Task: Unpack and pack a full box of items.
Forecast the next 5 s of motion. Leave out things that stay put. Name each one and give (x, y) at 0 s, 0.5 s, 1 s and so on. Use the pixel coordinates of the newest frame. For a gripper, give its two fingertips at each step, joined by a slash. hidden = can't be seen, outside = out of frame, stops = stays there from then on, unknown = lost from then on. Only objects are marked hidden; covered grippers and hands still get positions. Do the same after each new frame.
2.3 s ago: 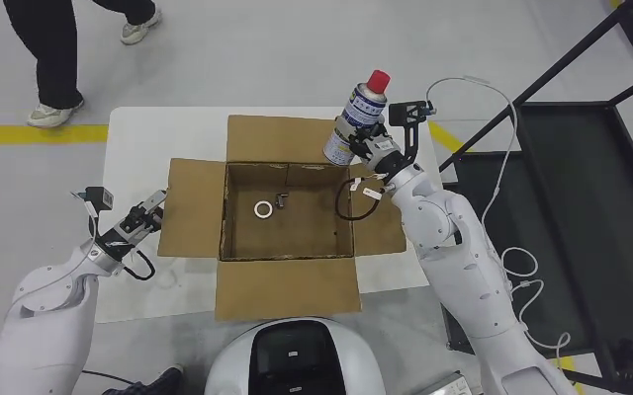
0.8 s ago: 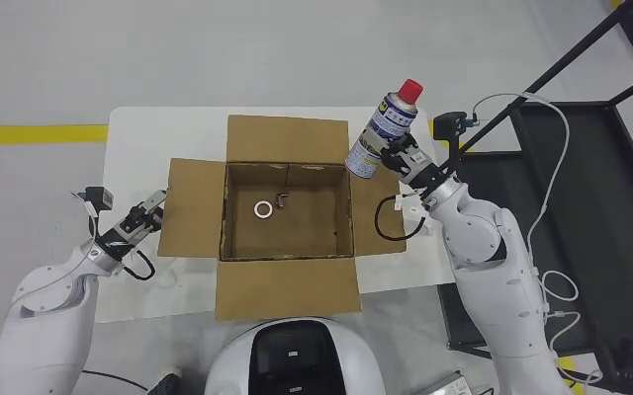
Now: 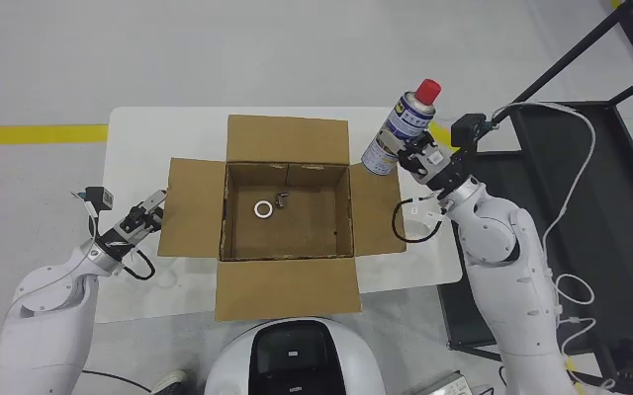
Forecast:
spray can with red cap: (401, 128) (442, 145) (444, 155) (460, 174) (447, 174) (434, 175) (427, 178) (426, 185) (426, 190) stops
robot's right gripper: (378, 134)/(398, 121) (419, 148)/(443, 134) (422, 158)/(447, 144) (439, 173)/(463, 164) (423, 186)/(445, 176) (414, 175)/(437, 168) (410, 174)/(433, 168) (408, 183)/(431, 177) (402, 192)/(443, 180) (414, 180)/(461, 164) (422, 173)/(473, 148)

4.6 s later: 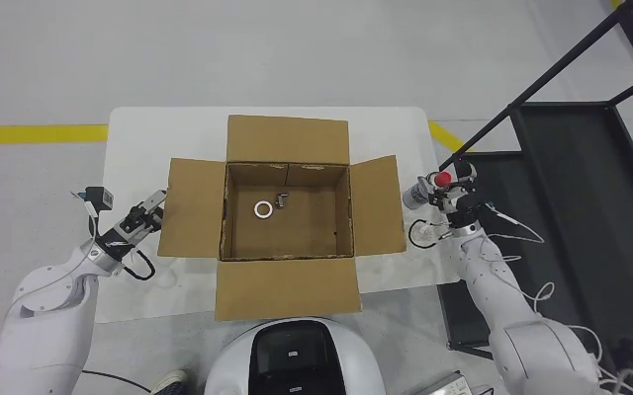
robot's right gripper: (416, 179)/(464, 160) (421, 172)/(473, 145) (420, 171)/(473, 143) (418, 169)/(469, 136) (374, 218)/(412, 167) (368, 224)/(404, 168) (363, 226)/(398, 169) (319, 250)/(345, 188) stops

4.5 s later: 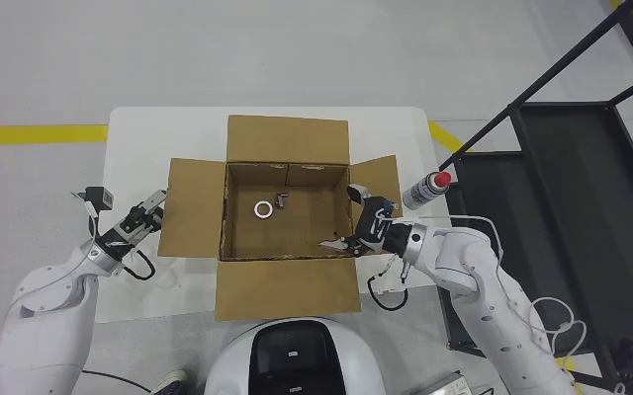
robot's right gripper: (320, 250)/(345, 188) (320, 250)/(345, 188) (320, 250)/(345, 188) (320, 250)/(345, 188) (320, 250)/(345, 188) (320, 248)/(347, 186) (315, 264)/(335, 205) (317, 262)/(337, 204) (317, 262)/(337, 204) (317, 262)/(337, 204) (292, 244)/(319, 190)

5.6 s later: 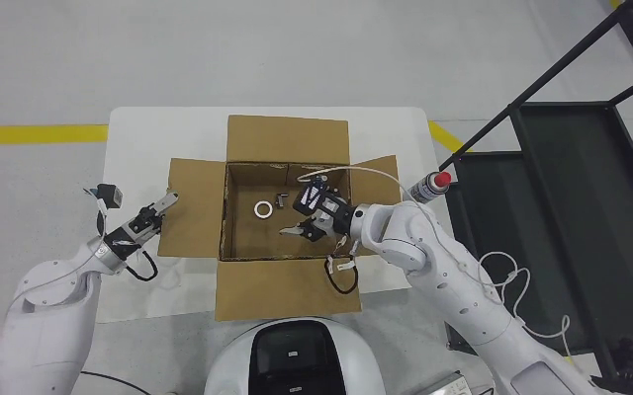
open cardboard box: (287, 212) (293, 213) (302, 214) (309, 214) stops
small metal fitting: (282, 200) (286, 200) (292, 201) stops
white ring: (263, 209) (268, 210) (276, 211) (281, 211) stops
robot's left gripper: (179, 213)/(174, 195) (185, 218)/(180, 200) (211, 229)/(208, 212) (170, 211)/(155, 191) (121, 199)/(94, 179) stops
robot's right gripper: (281, 237)/(309, 183) (308, 218)/(351, 171) (317, 210)/(365, 164) (315, 214)/(361, 169) (274, 230)/(314, 186) (268, 224)/(312, 188) (261, 218)/(306, 193) (278, 205)/(309, 194) (282, 205)/(304, 199) (283, 202)/(300, 199) (284, 199)/(298, 197)

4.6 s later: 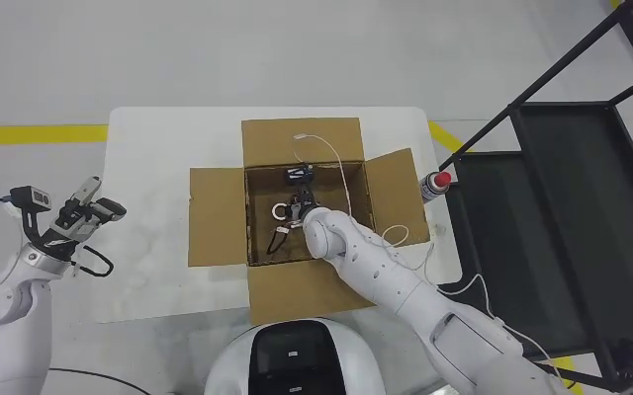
small metal fitting: (297, 201) (293, 199) (290, 197) (285, 189) (283, 183) (283, 183) (295, 178) (350, 157) (382, 156) (422, 165) (462, 213)
robot's right gripper: (282, 201)/(300, 198) (285, 199)/(295, 197) (285, 193)/(286, 193) (275, 193)/(276, 193) (274, 189)/(275, 188) (274, 189)/(275, 188) (274, 186)/(275, 186) (358, 160)/(358, 159) (398, 161)/(398, 161) (409, 166)/(410, 166) (462, 217)/(462, 217)

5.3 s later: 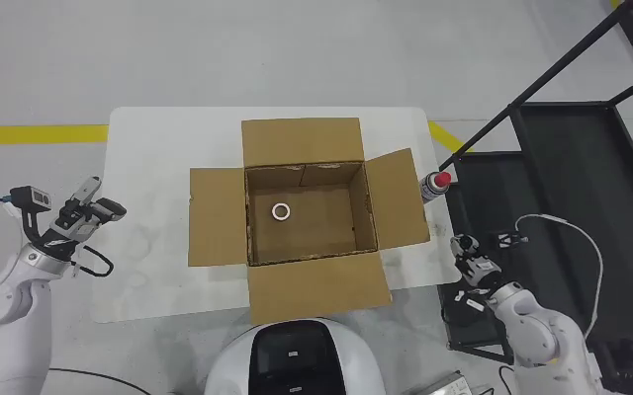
small metal fitting: (457, 242) (441, 246) (437, 248) (432, 250) (428, 249) stops
robot's right gripper: (449, 240)/(450, 240) (434, 244)/(435, 244) (432, 241)/(433, 241) (426, 247)/(427, 247) (420, 242)/(434, 241) (426, 240)/(471, 239) (413, 217)/(456, 202) (314, 255)/(358, 208) (303, 254)/(347, 208) (260, 246)/(300, 199) (265, 229)/(309, 196)

